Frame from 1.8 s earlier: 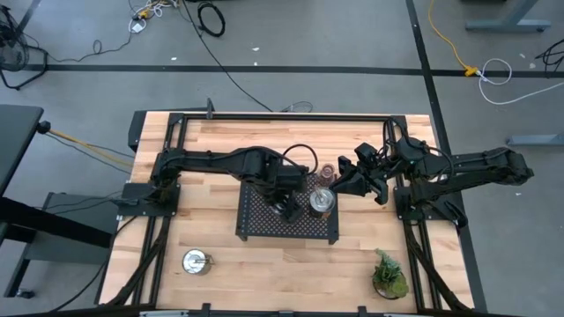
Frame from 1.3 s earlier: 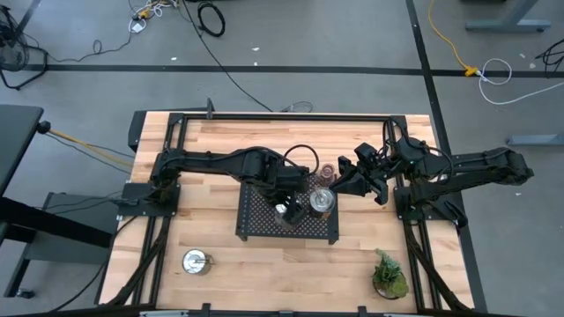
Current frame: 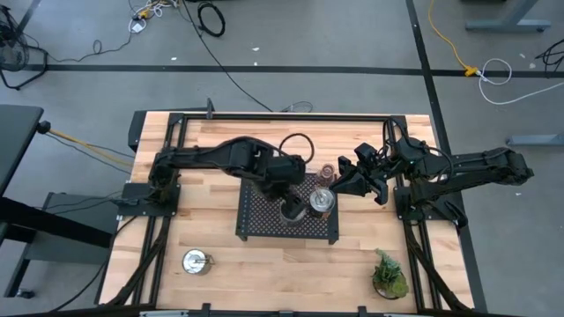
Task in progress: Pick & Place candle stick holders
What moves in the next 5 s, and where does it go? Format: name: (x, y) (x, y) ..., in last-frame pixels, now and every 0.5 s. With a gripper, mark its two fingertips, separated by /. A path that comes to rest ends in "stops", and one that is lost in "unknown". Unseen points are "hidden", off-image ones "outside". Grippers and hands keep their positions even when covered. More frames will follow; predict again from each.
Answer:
robot's left gripper: (283, 195)/(300, 212) (252, 207)/(267, 228) (233, 241)/(248, 266) (183, 260)/(203, 279) (194, 265)/(210, 288) (216, 282)/(231, 305) (198, 269)/(215, 290) (184, 261)/(201, 282) (178, 255)/(195, 274) (182, 255)/(199, 273) (182, 251)/(199, 268)
robot's right gripper: (332, 190)/(330, 188) (332, 190)/(329, 188) (330, 189)/(328, 187) (330, 189)/(328, 187) (330, 188)/(328, 187) (328, 184)/(326, 183) (328, 184)/(326, 183) (327, 181)/(325, 180) (326, 179)/(325, 177) stops

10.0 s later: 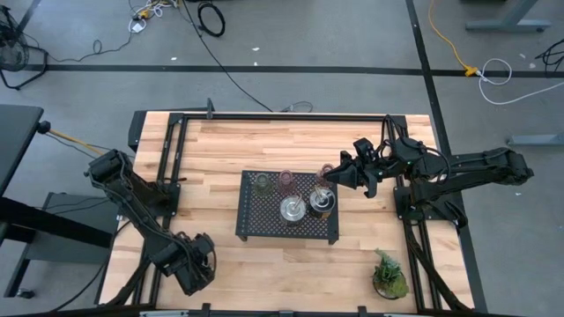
glass jar with silver lid: (196, 262) (196, 262) (198, 262) hidden (247, 217) (256, 219) (265, 217) (267, 214) stops
robot's left gripper: (194, 253)/(207, 272) (192, 256)/(204, 273) (192, 257)/(205, 275) (189, 242)/(202, 262) (221, 208)/(235, 226) (245, 209)/(257, 226) (253, 205)/(266, 223) (257, 202)/(271, 221) (258, 202)/(272, 220) (255, 198)/(267, 217) (238, 158)/(246, 183)
robot's right gripper: (325, 178)/(323, 176) (325, 178)/(323, 176) (325, 178)/(323, 176) (325, 178)/(323, 176) (325, 178)/(323, 176) (325, 178)/(323, 177) (324, 179)/(323, 178) (324, 179)/(323, 178) (324, 179)/(323, 178) (325, 178)/(324, 176) (369, 172)/(366, 170)

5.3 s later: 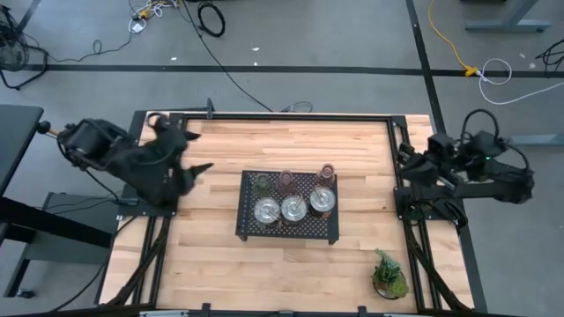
robot's left gripper: (203, 134)/(215, 161) (204, 160)/(215, 180) (219, 186)/(226, 201) (220, 203)/(225, 216) (219, 210)/(223, 223) (221, 211)/(220, 220) (221, 180)/(218, 181) (219, 166)/(217, 165) (219, 165)/(217, 165) (219, 163)/(217, 162) (223, 178)/(219, 201)
robot's right gripper: (396, 174)/(393, 172) (382, 171)/(381, 169) (364, 175)/(365, 173) (357, 195)/(358, 193) (355, 193)/(356, 191) (356, 185)/(355, 183) (363, 186)/(362, 184) (363, 186)/(361, 184) (356, 182)/(356, 179) stops

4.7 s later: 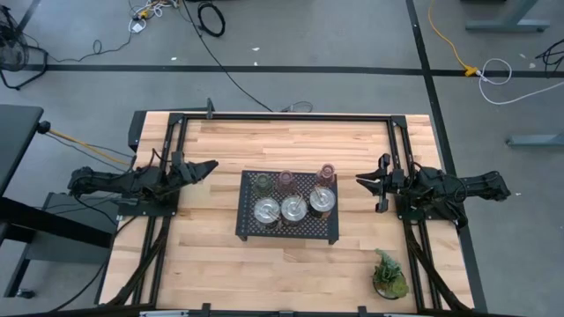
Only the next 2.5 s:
robot's left gripper: (219, 163)/(217, 162) (223, 189)/(214, 213) (224, 178)/(221, 201) stops

